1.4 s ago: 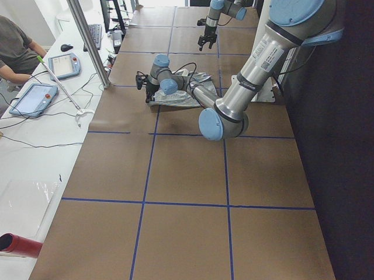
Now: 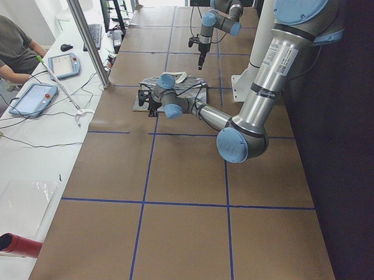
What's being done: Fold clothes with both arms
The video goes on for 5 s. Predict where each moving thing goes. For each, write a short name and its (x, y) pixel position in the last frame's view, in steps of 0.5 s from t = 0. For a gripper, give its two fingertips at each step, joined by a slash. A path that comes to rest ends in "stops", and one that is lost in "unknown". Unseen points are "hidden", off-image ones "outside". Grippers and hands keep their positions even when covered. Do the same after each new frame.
robot's left gripper: (150, 116)/(149, 110) (154, 118)/(153, 112) stops
robot's right gripper: (200, 70)/(203, 63) (202, 80)/(201, 72) (203, 87)/(201, 77) (205, 88)/(202, 79) (205, 87)/(203, 77) (208, 76)/(205, 67) (207, 73)/(204, 64) (200, 83)/(197, 75) (197, 85)/(196, 79) (197, 86)/(196, 81) (196, 83)/(196, 83)

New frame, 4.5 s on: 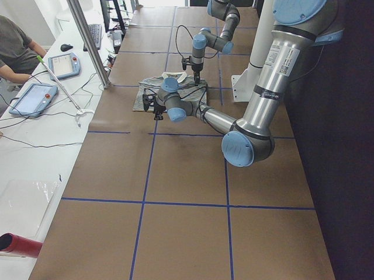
robot's right gripper: (197, 86)/(196, 81) (196, 83)/(196, 83) (197, 80)/(197, 80) (199, 81)/(199, 78) (195, 80)/(194, 73) (189, 83)/(188, 75) (188, 84)/(187, 76) (188, 84)/(187, 76) (188, 84)/(187, 79) (187, 82)/(187, 82) (186, 81)/(186, 81)

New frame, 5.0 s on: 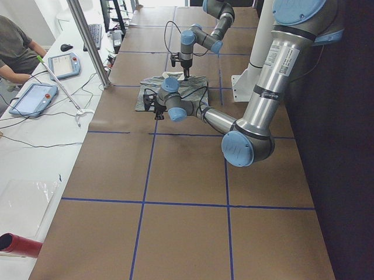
robot's left gripper: (157, 119)/(156, 113) (157, 119)/(156, 113) (157, 119)/(156, 113) (157, 119)/(155, 113) (157, 119)/(155, 113) (157, 119)/(156, 113) (157, 119)/(156, 113) (157, 117)/(156, 111) (159, 111)/(158, 105) stops
robot's right gripper: (186, 81)/(186, 81) (186, 78)/(186, 78) (188, 79)/(187, 76) (188, 77)/(188, 73) (178, 82)/(178, 74) (174, 84)/(173, 75) (174, 77)/(173, 69) (174, 74)/(173, 66) (181, 78)/(186, 72) (195, 79)/(201, 75) (202, 82)/(207, 78)

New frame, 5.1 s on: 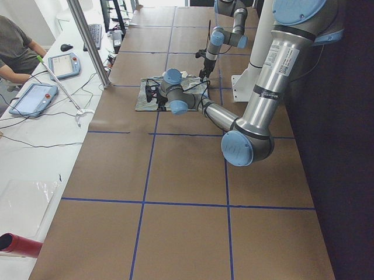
robot's left gripper: (159, 110)/(158, 104) (159, 110)/(158, 104) (159, 111)/(158, 105) (160, 108)/(159, 102) (183, 100)/(181, 94) (204, 105)/(201, 99) (210, 109)/(206, 103) (213, 109)/(210, 104) (211, 106)/(211, 106) (212, 103)/(211, 103) (220, 94)/(220, 94)
robot's right gripper: (202, 82)/(207, 78) (203, 82)/(207, 79) (204, 81)/(204, 80) (203, 79)/(203, 79) (204, 77)/(204, 77) (205, 77)/(205, 77) (205, 78)/(205, 77) (205, 78)/(205, 77) (205, 78)/(205, 77) (205, 77)/(205, 77) (215, 67)/(215, 67)

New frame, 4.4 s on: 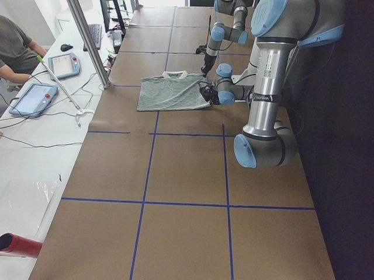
striped shirt with cream collar: (174, 92) (178, 90) (182, 87) (185, 86) (182, 86) (181, 86) stops
robot's left gripper: (211, 104)/(211, 104) (217, 97)/(217, 97) (225, 83)/(225, 83) (203, 77)/(203, 77) (186, 82)/(186, 82) (168, 95)/(168, 95) (155, 97)/(154, 92) (168, 89)/(167, 87) (178, 89)/(178, 89) (171, 91)/(171, 91) (153, 92)/(153, 92)
robot's right gripper: (205, 77)/(205, 77) (212, 70)/(212, 70) (215, 55)/(215, 55) (198, 54)/(198, 54) (182, 59)/(182, 59) (166, 69)/(167, 69) (154, 63)/(160, 60) (157, 57)/(165, 53) (158, 55)/(166, 52) (159, 56)/(166, 52) (161, 59)/(168, 55)

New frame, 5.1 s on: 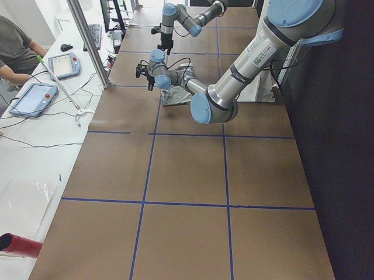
robot's left gripper: (150, 90)/(150, 90) (148, 87)/(148, 87) (150, 89)/(150, 89) (151, 90)/(151, 90) (151, 97)/(151, 97) (143, 116)/(143, 116) (127, 147)/(128, 146) (124, 178)/(128, 171) (147, 199)/(157, 180) (157, 206)/(167, 186) (158, 205)/(167, 185)
robot's right gripper: (162, 60)/(169, 56) (169, 71)/(175, 66) (172, 80)/(173, 79) (163, 81)/(163, 81) (150, 69)/(150, 69) (154, 41)/(154, 41) (168, 18)/(168, 18) (176, 11)/(176, 9) (179, 8)/(178, 3) (181, 8)/(180, 3) (185, 10)/(185, 5)

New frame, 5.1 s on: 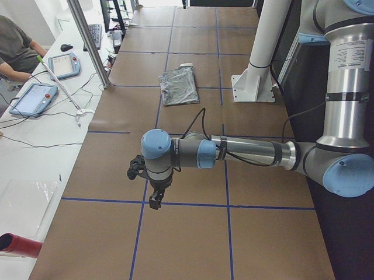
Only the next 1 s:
robot's left gripper: (159, 206)/(168, 186) (167, 209)/(173, 187) (166, 213)/(170, 191)

